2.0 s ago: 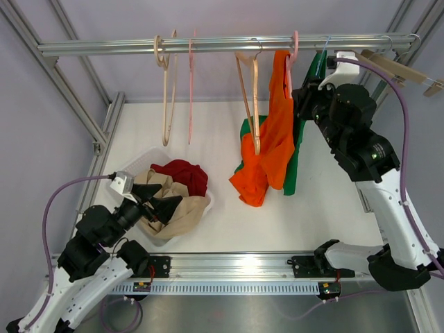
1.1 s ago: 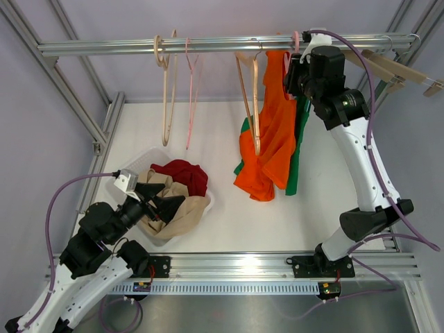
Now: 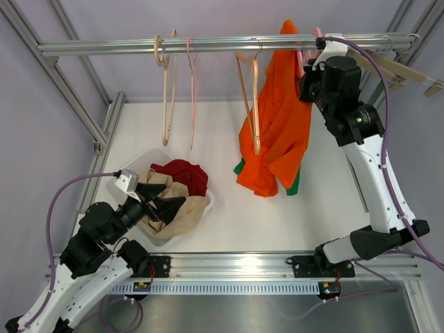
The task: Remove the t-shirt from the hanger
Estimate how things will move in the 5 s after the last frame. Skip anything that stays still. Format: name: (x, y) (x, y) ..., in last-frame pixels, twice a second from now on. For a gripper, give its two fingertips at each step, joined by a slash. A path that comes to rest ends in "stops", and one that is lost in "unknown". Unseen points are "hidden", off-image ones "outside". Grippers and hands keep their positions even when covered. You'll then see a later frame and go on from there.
orange t-shirt: (277, 123) (278, 137) (279, 147) (282, 146) (285, 141) (284, 134) (282, 120) (294, 143) (298, 158) (302, 166) (228, 153)
thick pink plastic hanger: (303, 78) (307, 100) (311, 128) (315, 129) (319, 128) (319, 126) (320, 122) (332, 161) (345, 189) (350, 205) (331, 210)
robot's left gripper: (166, 185)/(185, 197) (175, 184)/(191, 199) (229, 205)/(240, 232) (276, 207)/(293, 238) (294, 212)/(302, 227) (292, 232)/(293, 232) (266, 224)/(266, 224) (263, 200)/(263, 200) (259, 153)/(273, 164) (272, 153)/(273, 153) (247, 139)/(248, 139)
robot's right gripper: (302, 81)/(302, 81) (302, 111)/(302, 111) (305, 137)/(305, 137) (316, 137)/(316, 137) (311, 139)/(311, 139) (309, 133)/(309, 133) (317, 128)/(317, 128) (332, 167)/(332, 167) (362, 212)/(362, 212) (360, 219)/(360, 219) (333, 210)/(333, 210)

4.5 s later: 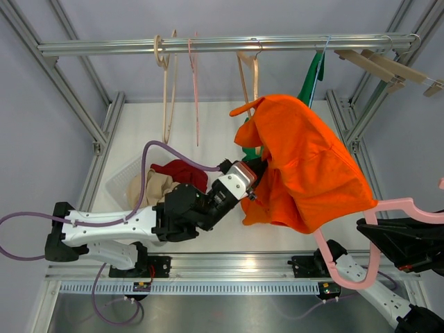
orange t-shirt: (302, 165) (222, 152) (152, 144) (128, 154) (155, 171) (141, 190) (149, 195) (153, 193) (150, 192) stops
thick pink plastic hanger: (350, 205) (329, 210) (311, 214) (307, 206) (305, 188) (310, 164) (301, 144) (285, 130) (283, 112) (281, 90) (277, 80)
robot's left gripper: (272, 153)/(272, 154) (243, 137)/(244, 137) (78, 87)/(78, 87) (111, 121)/(111, 121) (117, 146)/(118, 146) (115, 169)/(115, 169) (139, 178)/(139, 178) (147, 180)/(147, 180) (136, 177)/(138, 175) (134, 180)/(147, 164) (121, 164)/(143, 157)
robot's right gripper: (360, 218)/(360, 218) (334, 213)/(334, 213) (321, 222)/(321, 222) (317, 211)/(317, 211) (313, 199)/(313, 199) (317, 165)/(317, 165) (300, 140)/(300, 140) (287, 128)/(287, 128) (279, 115)/(279, 115) (283, 85)/(283, 85) (279, 77)/(279, 77)

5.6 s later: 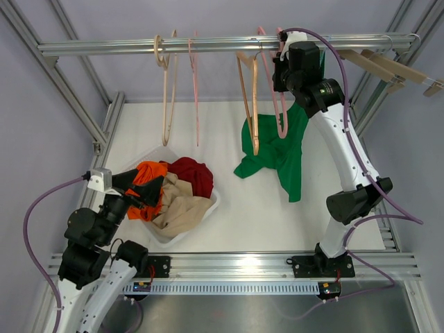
green t-shirt: (283, 136) (283, 136) (283, 136) (284, 136) (286, 134) (286, 131) (284, 144) (285, 158) (292, 166) (296, 169) (298, 166)
blue wire hanger: (315, 90) (315, 90) (315, 90) (316, 90) (318, 89) (315, 87) (315, 114) (318, 136) (328, 145) (333, 149) (333, 145)
robot's left gripper: (137, 169)/(162, 175) (143, 170)/(166, 178) (144, 170)/(167, 179) (145, 171)/(168, 182) (146, 172)/(168, 182) (146, 172)/(169, 182) (151, 172)/(172, 184) (183, 173)/(198, 188) (251, 197)/(267, 224) (292, 208)/(309, 236) (305, 234)/(307, 236)
robot's right gripper: (276, 78)/(276, 78) (271, 85)/(288, 84) (313, 72)/(315, 72) (312, 84)/(322, 87) (315, 84)/(315, 84) (313, 82)/(313, 82) (308, 108)/(308, 108) (313, 138)/(313, 138) (323, 141)/(323, 141) (329, 145)/(329, 145) (330, 143)/(330, 143)

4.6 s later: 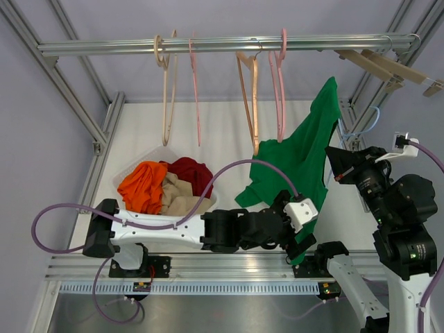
thick pink plastic hanger: (278, 86) (278, 86) (278, 86) (278, 86) (277, 86) (278, 86) (278, 86) (278, 86) (279, 86) (283, 85) (288, 81)
green t-shirt: (297, 170) (298, 165) (311, 147) (284, 196) (281, 206) (234, 178) (144, 163) (159, 181) (173, 198) (173, 198) (177, 198)
blue wire hanger: (334, 150) (333, 143) (343, 165) (340, 238) (337, 253) (312, 220) (314, 209) (316, 200) (313, 188) (312, 168) (317, 147)
robot's left gripper: (296, 210)/(313, 239) (299, 238)/(299, 238) (264, 221)/(265, 222) (253, 176)/(254, 178) (266, 172)/(267, 173) (191, 142)/(191, 142) (90, 106)/(90, 106) (149, 145)/(149, 145) (152, 178)/(152, 178) (145, 187)/(146, 186) (137, 190)/(159, 179)
robot's right gripper: (329, 146)/(329, 146) (328, 140)/(328, 140) (340, 169)/(340, 169) (340, 248)/(340, 248) (339, 268)/(339, 268) (307, 227)/(307, 227) (317, 220)/(317, 220) (315, 205)/(315, 205) (310, 190)/(310, 190) (307, 166)/(307, 166) (315, 143)/(315, 143)

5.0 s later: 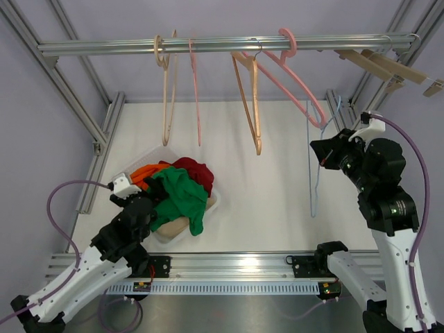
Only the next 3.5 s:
thick pink plastic hanger: (289, 80) (282, 82) (280, 83) (284, 86) stops
blue wire hanger: (317, 146) (326, 137) (317, 129) (305, 102) (304, 94) stops
robot's left gripper: (137, 190)/(159, 179) (121, 177)/(142, 167) (117, 179)/(141, 178) (117, 183)/(142, 183) (118, 183)/(143, 184) (118, 183)/(143, 183) (116, 183)/(142, 183) (111, 183)/(138, 181)
robot's right gripper: (314, 143)/(314, 143) (318, 147)/(318, 147) (312, 123)/(312, 123) (301, 96)/(301, 96) (299, 84)/(299, 84) (298, 86)/(298, 86) (297, 92)/(319, 98) (309, 158)/(327, 163)

